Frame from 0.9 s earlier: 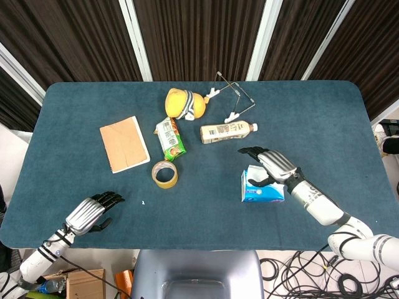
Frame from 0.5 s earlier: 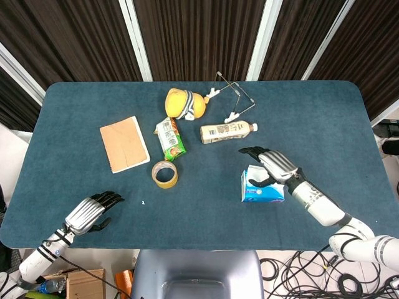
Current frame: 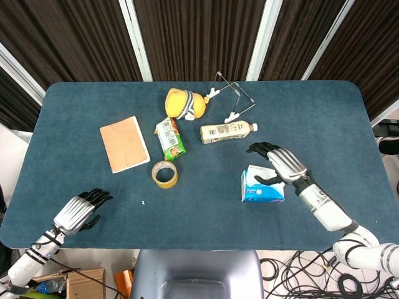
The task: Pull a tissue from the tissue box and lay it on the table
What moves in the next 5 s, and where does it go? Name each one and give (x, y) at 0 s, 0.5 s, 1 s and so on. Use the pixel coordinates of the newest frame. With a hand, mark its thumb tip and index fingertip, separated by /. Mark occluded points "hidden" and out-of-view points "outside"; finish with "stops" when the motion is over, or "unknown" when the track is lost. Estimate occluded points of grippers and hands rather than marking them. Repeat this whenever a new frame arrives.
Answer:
white tissue: (265, 176) (265, 176) (265, 176) (265, 176) (265, 176) (264, 176) (263, 177) (264, 178) (267, 175) (283, 173) (331, 179)
left robot hand: (100, 216)/(113, 197) (55, 214)/(58, 191) (28, 217)/(29, 194) (31, 217)/(32, 195) (34, 218)/(37, 196) (37, 218)/(39, 196) (38, 218)/(41, 196) stops
right robot hand: (255, 177)/(247, 151) (274, 175)/(271, 157) (287, 176)/(286, 158) (284, 180)/(282, 164) (281, 183)/(278, 167) (277, 184)/(275, 169) (274, 184)/(273, 172) (276, 178)/(275, 171) (279, 172)/(278, 166) (308, 172)/(308, 166) (357, 179)/(358, 173)

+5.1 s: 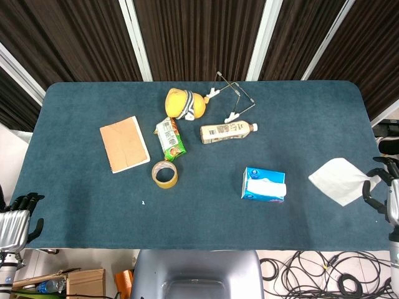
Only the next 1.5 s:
white tissue: (342, 181) (322, 189) stops
left robot hand: (42, 218)/(44, 196) (43, 219)/(46, 197) (40, 220)/(43, 197) (34, 220)/(36, 197)
right robot hand: (367, 181)/(368, 175) (343, 190)/(365, 149) (335, 198)/(357, 155) (337, 204)/(356, 163)

